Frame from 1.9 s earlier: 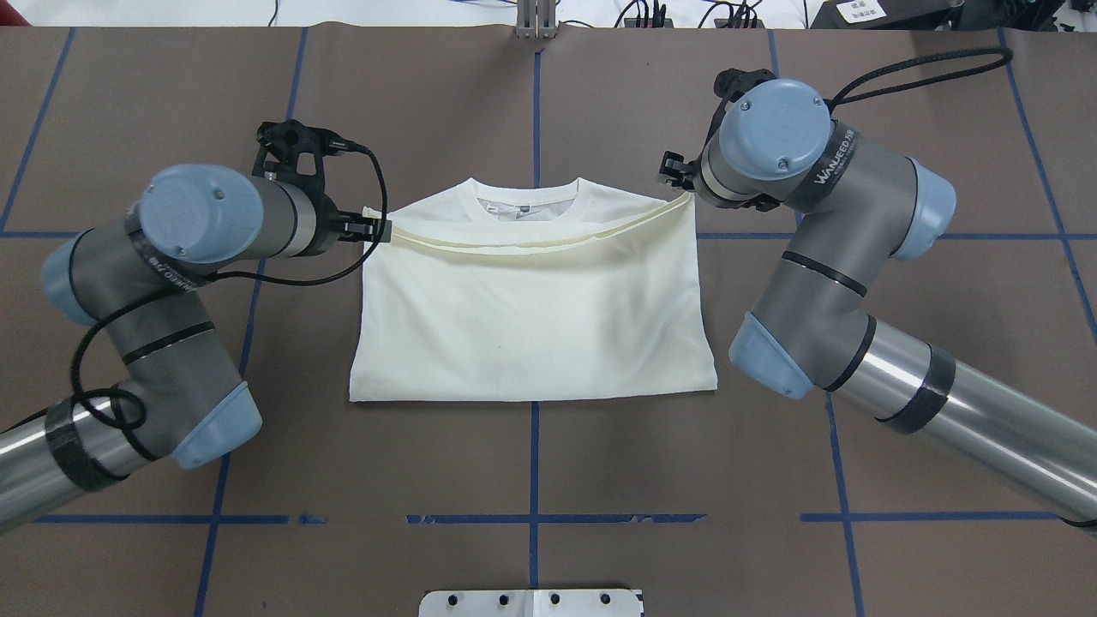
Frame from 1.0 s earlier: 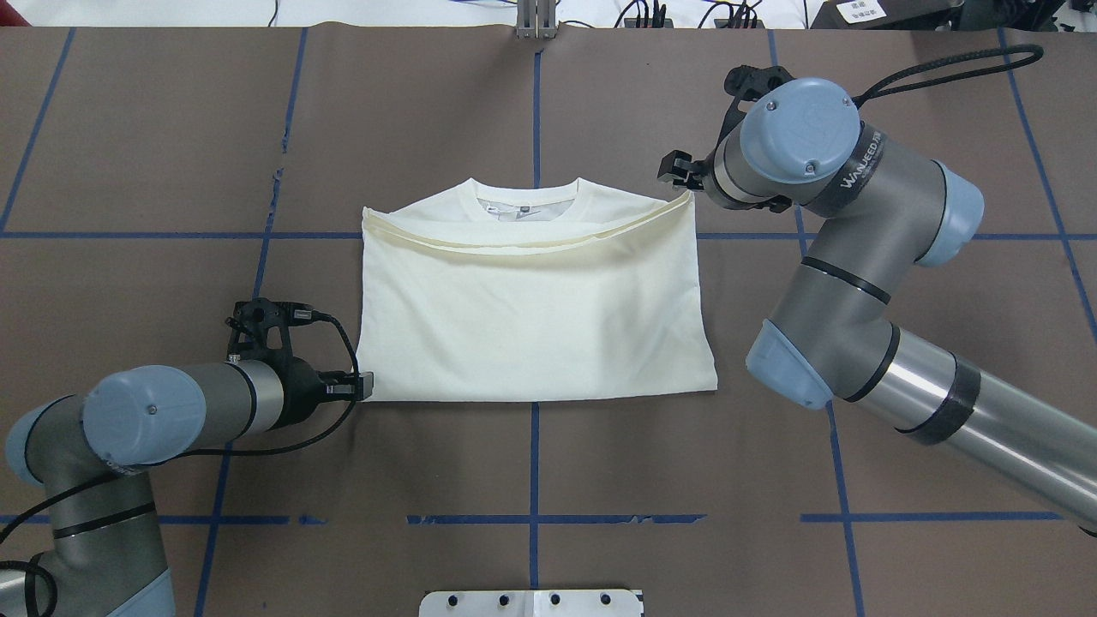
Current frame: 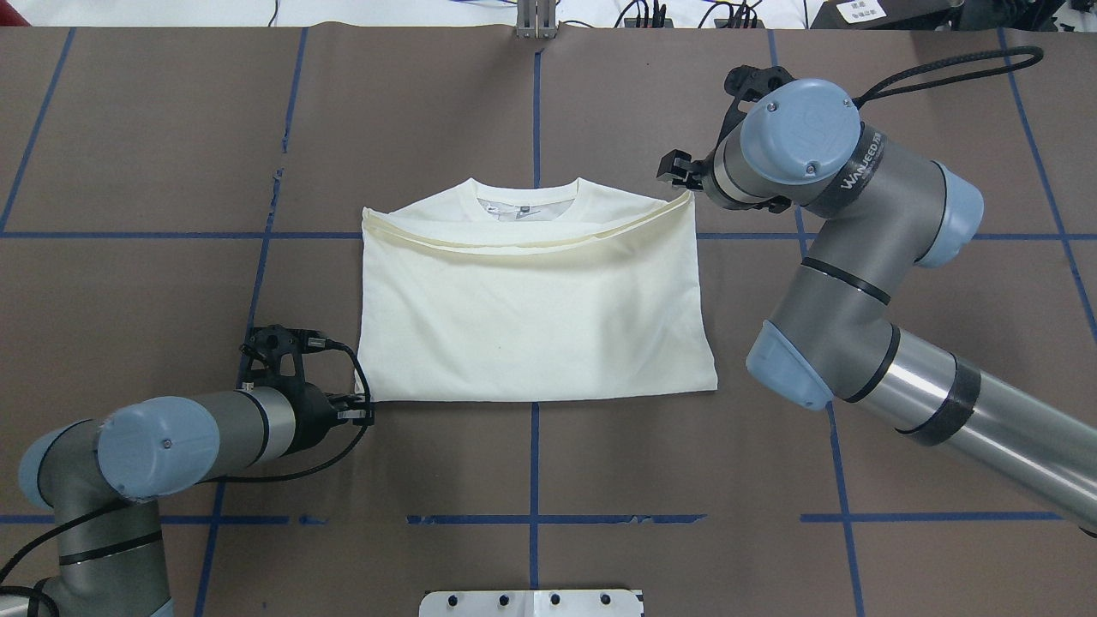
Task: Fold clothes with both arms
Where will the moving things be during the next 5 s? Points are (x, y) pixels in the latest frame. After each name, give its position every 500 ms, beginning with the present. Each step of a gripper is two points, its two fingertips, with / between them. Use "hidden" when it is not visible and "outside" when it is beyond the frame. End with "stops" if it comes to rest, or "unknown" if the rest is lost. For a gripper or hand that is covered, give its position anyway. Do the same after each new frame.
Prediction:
cream T-shirt: (533, 298) (489, 289) (446, 278) (421, 248) (413, 231) (413, 231) (413, 231) (413, 231) (413, 231) (413, 231) (450, 251)
robot's left gripper: (367, 401)/(367, 401) (326, 345)/(326, 345) (251, 216)/(251, 216) (294, 109)/(295, 109) (285, 79)/(310, 86) (246, 85)/(300, 103) (243, 86)/(298, 104) (242, 87)/(297, 104) (240, 89)/(294, 106) stops
robot's right gripper: (678, 184)/(742, 202) (678, 187)/(742, 205) (675, 189)/(739, 208) (662, 191)/(726, 212) (632, 204)/(696, 226) (545, 195)/(598, 221) (525, 228)/(563, 247) (520, 240)/(555, 256) (522, 249)/(552, 263) (524, 255)/(545, 264) (531, 261)/(532, 261)

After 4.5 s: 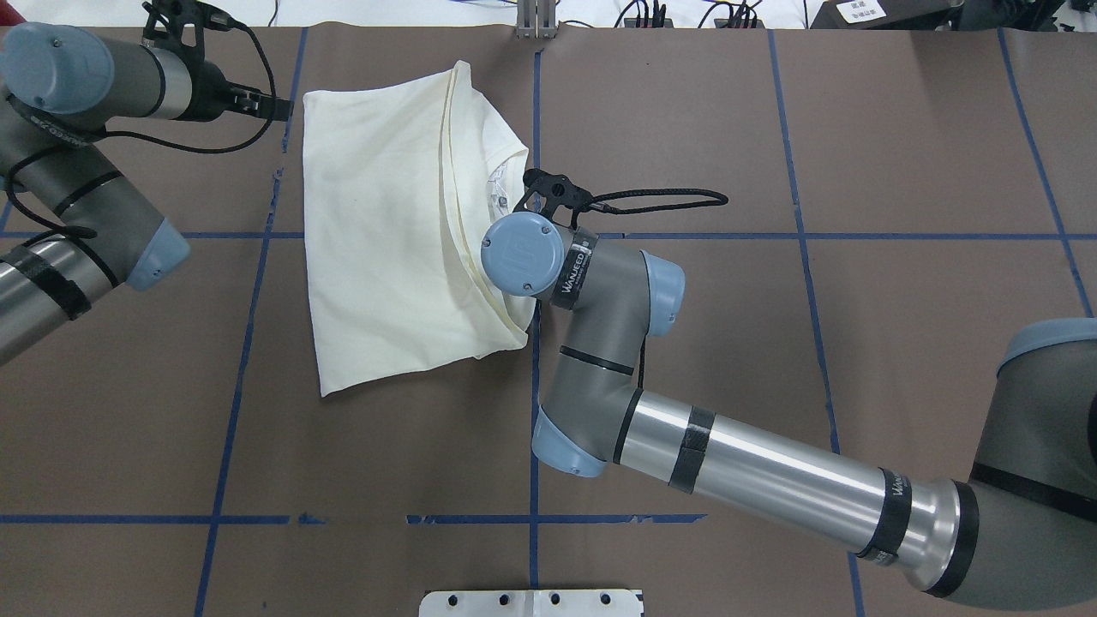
cream T-shirt: (413, 231) (451, 251) (488, 270) (508, 281) (513, 284) (516, 286) (516, 286) (517, 286) (531, 296) (542, 303) (542, 303)
robot's left gripper: (236, 92)/(290, 110) (235, 92)/(290, 110) (229, 95)/(284, 114) (225, 104)/(280, 123) (231, 117)/(284, 135) (230, 119)/(283, 137) (230, 119)/(283, 137) (231, 120)/(284, 138) (231, 120)/(284, 138) (232, 119)/(285, 137) (263, 155)/(315, 161)
robot's right gripper: (524, 255)/(544, 264) (531, 261)/(532, 262) (597, 303)/(599, 303) (635, 343)/(647, 346) (591, 355)/(653, 356) (581, 401)/(627, 387) (593, 410)/(618, 400) (612, 400)/(612, 400) (655, 418)/(655, 418) (646, 438)/(661, 437) (610, 393)/(672, 397)

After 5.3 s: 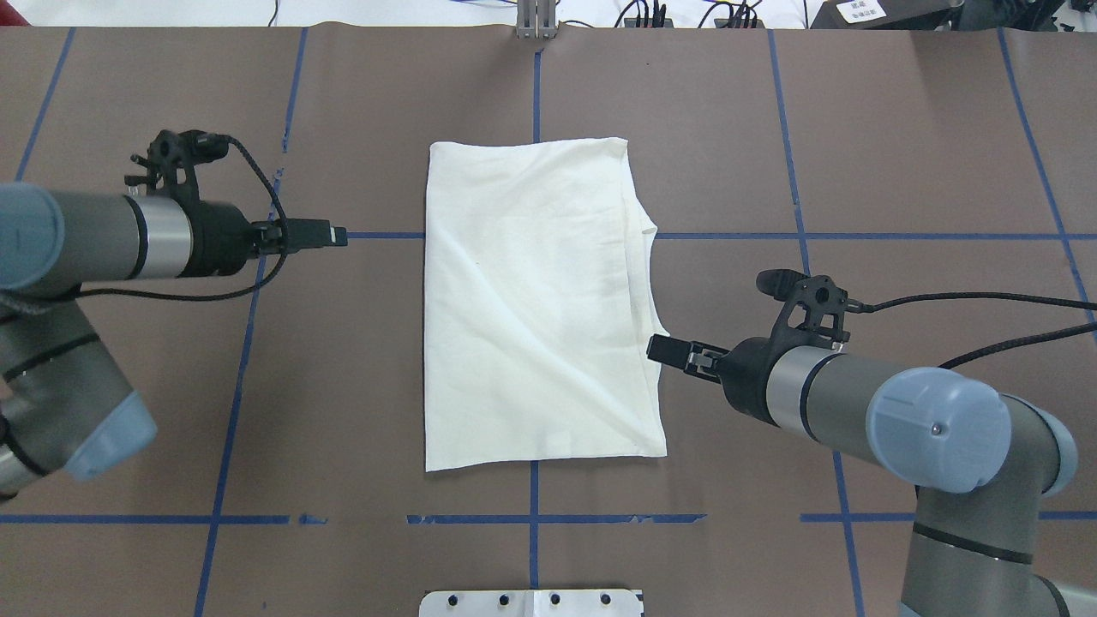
robot's left gripper: (296, 244)/(346, 238) (353, 365)/(409, 348) (409, 436)/(465, 417) (425, 450)/(462, 429) (419, 455)/(455, 433) (420, 460)/(456, 439) (424, 468)/(460, 448) (434, 460)/(455, 448) (447, 451)/(449, 449) stops
robot's right gripper: (650, 347)/(711, 364) (680, 314)/(735, 348) (683, 313)/(738, 348) (683, 314)/(737, 348) (683, 314)/(738, 348) (684, 314)/(739, 348) (687, 312)/(741, 346) (688, 308)/(742, 342) (671, 319)/(718, 354) (628, 351)/(673, 383) (623, 369)/(669, 398)

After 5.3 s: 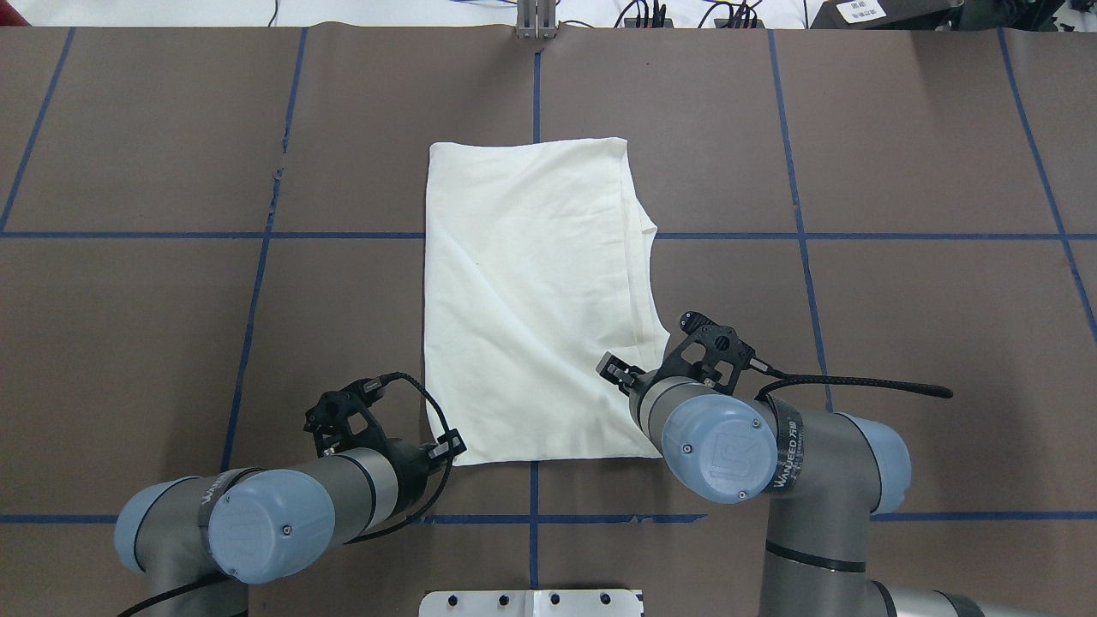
cream T-shirt: (542, 303) (542, 303) (542, 303) (542, 303) (542, 303) (541, 317) (541, 339) (540, 357) stops
robot's left gripper: (450, 452)/(452, 450) (449, 450)/(451, 449) (450, 449)/(452, 448) (450, 449)/(452, 447) (450, 449)/(452, 448) (450, 449)/(452, 448) (452, 444)/(454, 443) (422, 457)/(425, 455) (420, 450)/(423, 449) (438, 350)/(440, 349) (453, 293)/(456, 293)
robot's right gripper: (617, 371)/(663, 401) (600, 406)/(645, 438) (595, 420)/(639, 453) (588, 413)/(631, 446) (589, 409)/(619, 435) (600, 412)/(602, 414) (593, 404)/(595, 406) (605, 463)/(607, 466) (621, 471)/(624, 474) (619, 383)/(621, 385) (615, 328)/(617, 330)

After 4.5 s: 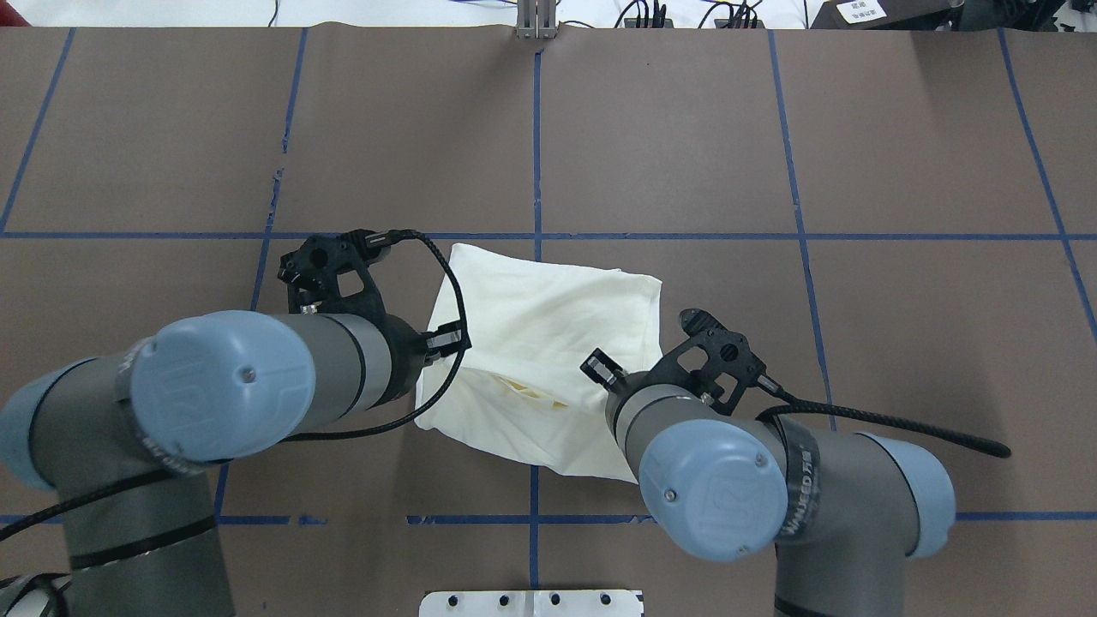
cream T-shirt: (543, 362) (545, 357) (547, 353) (547, 352) (547, 351) (547, 351) (547, 351) (547, 351) (547, 351) (547, 351) (558, 334)
robot's left gripper: (438, 349)/(440, 348) (453, 293)/(456, 292) (460, 281)/(463, 280) (462, 280)/(466, 280) (431, 252)/(474, 251) (379, 228)/(444, 235) stops
robot's right gripper: (618, 383)/(621, 385) (615, 328)/(617, 330) (618, 318)/(620, 320) (612, 308)/(620, 314) (583, 285)/(629, 311) (558, 311)/(619, 332) (548, 309)/(609, 327) (565, 282)/(620, 302) (572, 291)/(618, 309) (596, 288)/(600, 290) (627, 253)/(627, 253)

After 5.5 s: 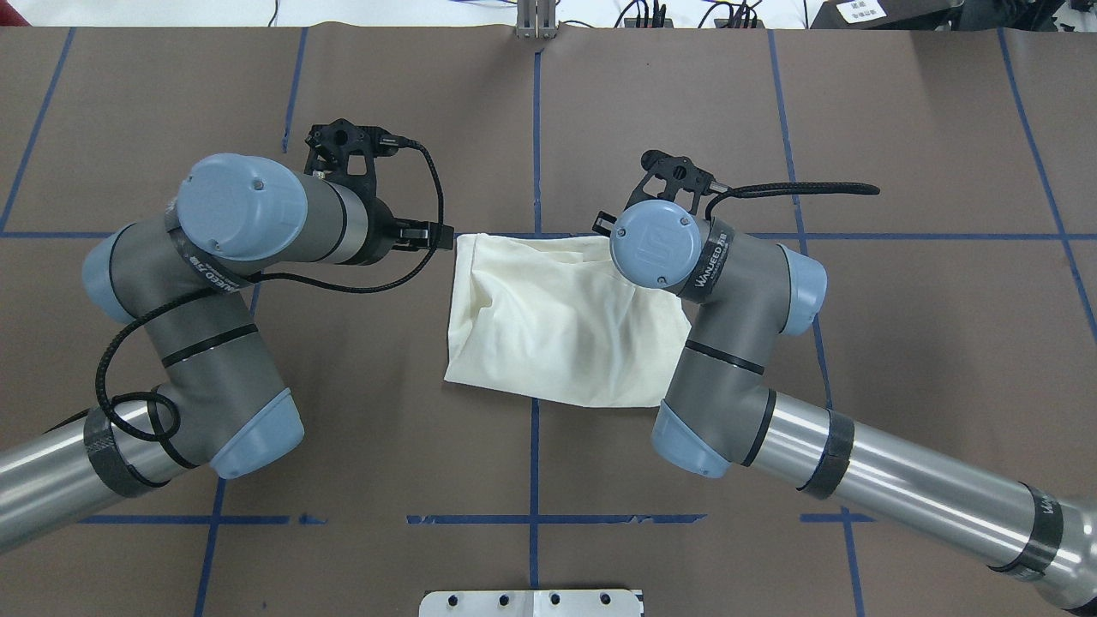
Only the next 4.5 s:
robot's left gripper: (378, 237)/(443, 241) (410, 279)/(472, 281) (456, 342)/(499, 338) (456, 337)/(488, 334) (467, 329)/(468, 329) (469, 326)/(485, 324) (458, 328)/(493, 324) (465, 331)/(495, 327) (472, 339)/(473, 339) (446, 350)/(447, 350)
robot's right gripper: (636, 239)/(641, 241) (614, 198)/(666, 214) (610, 189)/(672, 208) (613, 189)/(676, 208) (617, 188)/(680, 208) (618, 189)/(680, 208) (620, 191)/(682, 210) (621, 194)/(684, 213) stops

